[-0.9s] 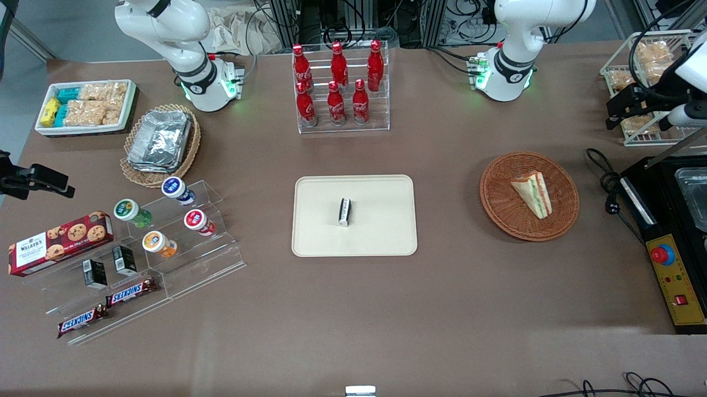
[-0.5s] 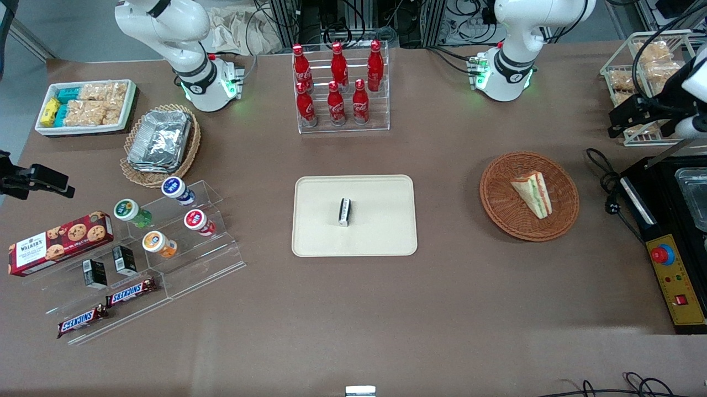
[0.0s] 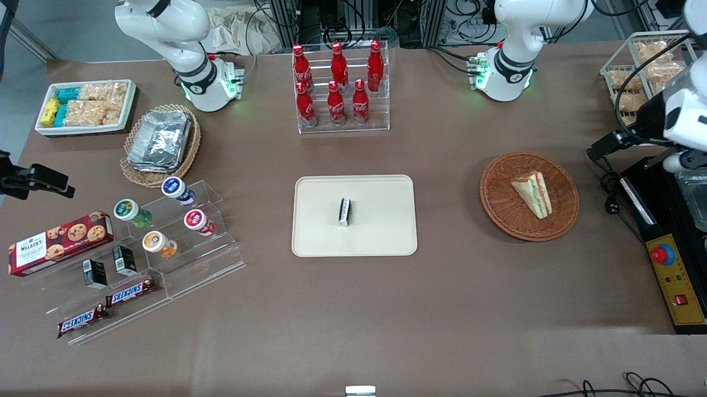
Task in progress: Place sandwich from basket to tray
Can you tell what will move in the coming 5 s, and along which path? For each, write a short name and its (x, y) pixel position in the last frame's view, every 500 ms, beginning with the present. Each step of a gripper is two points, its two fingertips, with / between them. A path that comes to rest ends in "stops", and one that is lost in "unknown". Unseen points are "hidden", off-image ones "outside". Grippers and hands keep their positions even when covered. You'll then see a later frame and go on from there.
triangular sandwich: (534, 194) (534, 194) (534, 194) (534, 194) (540, 190) (552, 182) (577, 169) (501, 193) hidden hidden hidden
gripper: (593, 158)/(630, 144) (556, 175)/(582, 158) (534, 185)/(557, 169) (526, 193)/(547, 178) (526, 194)/(538, 186) (543, 178)/(550, 174) (573, 162)/(582, 159) (499, 175)/(509, 175) (423, 207)/(432, 207) (397, 213)/(405, 213) (393, 214)/(407, 214)

